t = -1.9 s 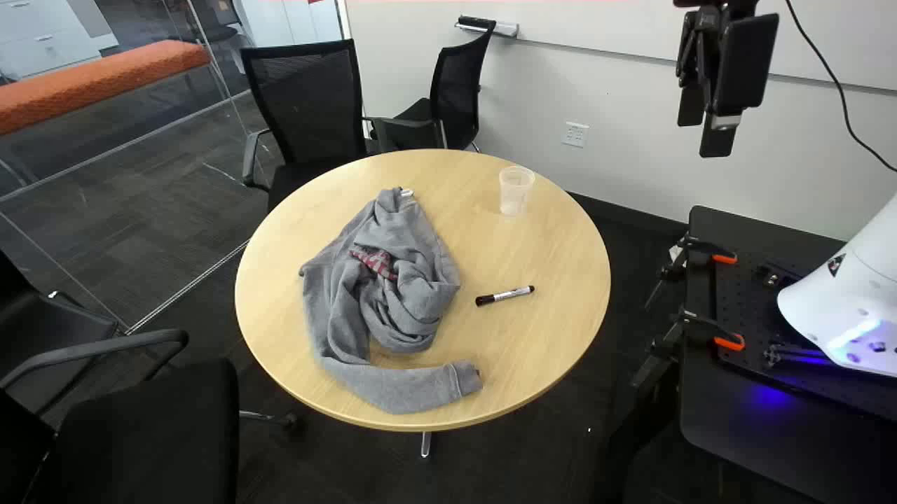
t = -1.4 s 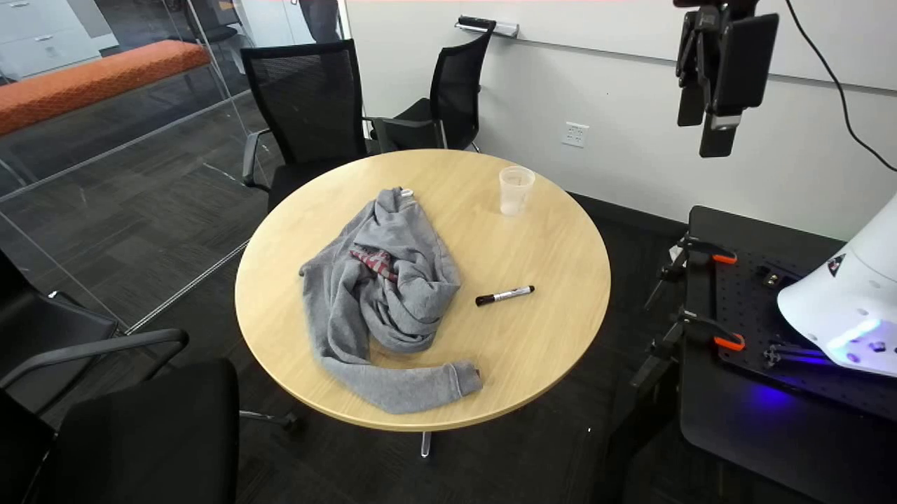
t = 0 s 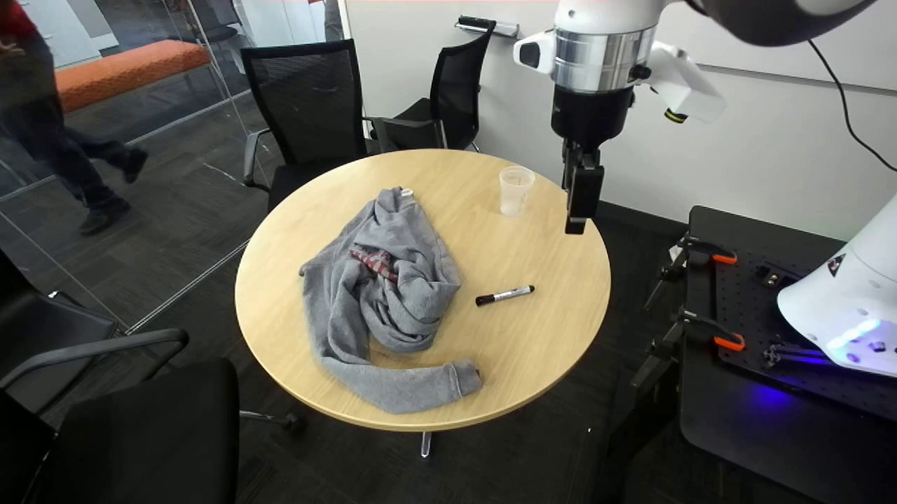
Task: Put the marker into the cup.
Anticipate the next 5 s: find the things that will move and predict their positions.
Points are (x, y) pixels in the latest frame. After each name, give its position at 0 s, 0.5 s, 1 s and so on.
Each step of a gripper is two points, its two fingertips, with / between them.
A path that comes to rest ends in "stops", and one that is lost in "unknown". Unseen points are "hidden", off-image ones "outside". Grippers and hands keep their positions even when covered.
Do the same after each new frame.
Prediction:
gripper: (566, 190)/(571, 230) (556, 208)/(559, 243) (556, 210)/(559, 245) (552, 214)/(568, 250) (530, 220)/(546, 255) (513, 234)/(527, 268) (512, 249)/(528, 280) (504, 263)/(521, 292) (496, 274)/(512, 303) (493, 284)/(503, 305) (496, 294)/(499, 300)

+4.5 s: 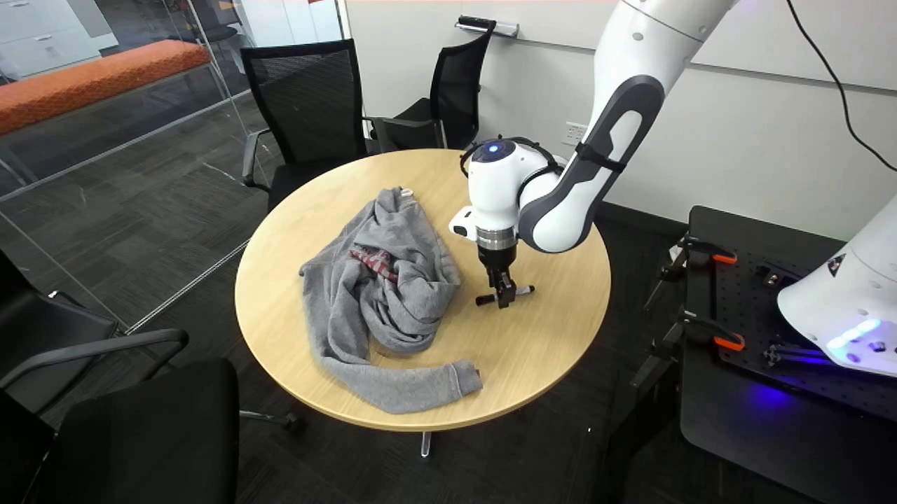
black and white marker: (505, 295) (505, 295) (506, 294) (522, 264) (542, 204) (545, 194) (538, 175) (530, 156) (521, 137) (523, 128) (526, 119)
gripper: (493, 285)/(503, 305) (496, 294)/(498, 300) (496, 295)/(498, 301) (509, 264)/(509, 271) (529, 204)/(528, 209) (532, 194)/(530, 199) (537, 157)/(533, 163) (528, 145)/(522, 151) (521, 132)/(513, 136) (522, 121)/(514, 124) (528, 108)/(520, 109)

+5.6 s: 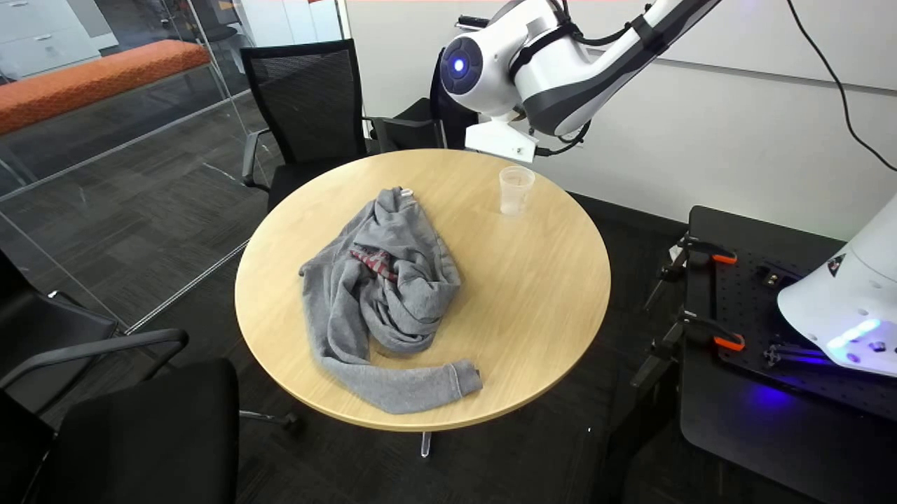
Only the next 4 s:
gripper: (539, 113)/(531, 112) (536, 112)/(529, 111) (530, 117)/(523, 116) (521, 132)/(514, 131) (515, 149)/(509, 148) (513, 157)/(504, 156) (516, 157)/(489, 154) (517, 144)/(484, 136) (528, 123)/(493, 112)

